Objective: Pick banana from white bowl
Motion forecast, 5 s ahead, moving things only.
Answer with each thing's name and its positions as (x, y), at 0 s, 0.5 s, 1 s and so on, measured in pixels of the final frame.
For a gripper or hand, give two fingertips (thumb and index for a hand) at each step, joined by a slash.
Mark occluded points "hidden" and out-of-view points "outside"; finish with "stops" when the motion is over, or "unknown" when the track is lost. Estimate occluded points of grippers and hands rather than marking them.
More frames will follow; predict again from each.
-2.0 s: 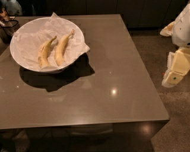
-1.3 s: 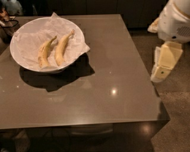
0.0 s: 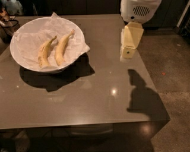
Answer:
robot gripper: (125, 61)/(123, 19) (111, 54)/(113, 17) (101, 50)/(105, 16) (92, 49)/(102, 18) (79, 47)/(90, 21) (69, 45)/(80, 26) (61, 49)/(72, 34) (62, 51)/(74, 38) (61, 52)/(79, 34) (56, 53)/(81, 30) (54, 53)/(82, 28)

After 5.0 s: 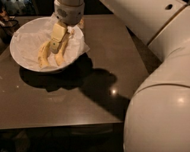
robot gripper: (54, 53)/(82, 28) (52, 54)/(83, 31) (49, 55)/(84, 35) (49, 54)/(84, 35) (45, 53)/(81, 35) (42, 51)/(76, 35) (44, 50)/(71, 37) (43, 52)/(70, 39) (40, 53)/(66, 40) (38, 53)/(64, 41) (41, 52)/(65, 41)

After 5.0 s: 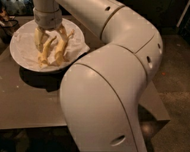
spotted banana with green stem: (44, 52) (44, 52) (44, 52) (44, 52) (45, 53) (45, 52) (46, 52) (46, 52) (46, 52) (47, 53) (50, 54)
white bowl: (47, 45) (47, 45) (47, 45) (48, 45) (48, 45) (49, 44) (49, 44) (49, 44) (49, 44) (50, 44) (53, 45)
white paper liner: (51, 44) (51, 44) (51, 44) (51, 44) (51, 44) (52, 44) (51, 45) (51, 45) (51, 45) (52, 45) (56, 46)
robot gripper: (41, 52)/(65, 41) (44, 57)/(69, 43) (46, 56)/(71, 46) (46, 57)/(70, 49) (47, 57)/(70, 50) (48, 56)/(69, 50) (54, 53)/(66, 51) (54, 54)/(64, 52) (54, 54)/(63, 51) (55, 54)/(64, 51) (58, 53)/(65, 50)

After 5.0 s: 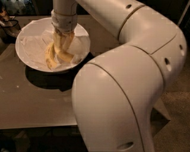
robot gripper: (58, 53)/(65, 50) (63, 50)/(68, 48) (64, 49)/(68, 48) (63, 49)/(70, 47) (59, 52)/(75, 44) (51, 52)/(82, 36) (54, 53)/(80, 40) (61, 51)/(73, 45) (63, 48)/(67, 47) (61, 48)/(66, 47) (61, 48)/(65, 47)
human hand: outside outside outside outside outside outside outside (164, 4)/(166, 5) (173, 8)/(175, 10) outside outside

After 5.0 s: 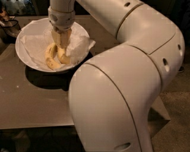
robot gripper: (61, 48)/(65, 47) (56, 49)/(68, 44) (45, 52)/(77, 35) (48, 53)/(74, 38) (48, 53)/(74, 38) (45, 52)/(75, 36) (43, 52)/(74, 36) (43, 53)/(73, 38) (45, 53)/(71, 41) (47, 54)/(70, 43) (50, 55)/(69, 45)

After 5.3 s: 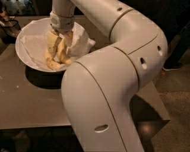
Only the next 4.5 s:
robot gripper: (53, 56)/(69, 46) (55, 55)/(67, 48) (55, 56)/(68, 49) (55, 56)/(69, 52) (55, 58)/(69, 54) (55, 59)/(69, 54) (58, 59)/(68, 55) (58, 60)/(67, 55) (58, 60)/(67, 55) (57, 58)/(66, 54)

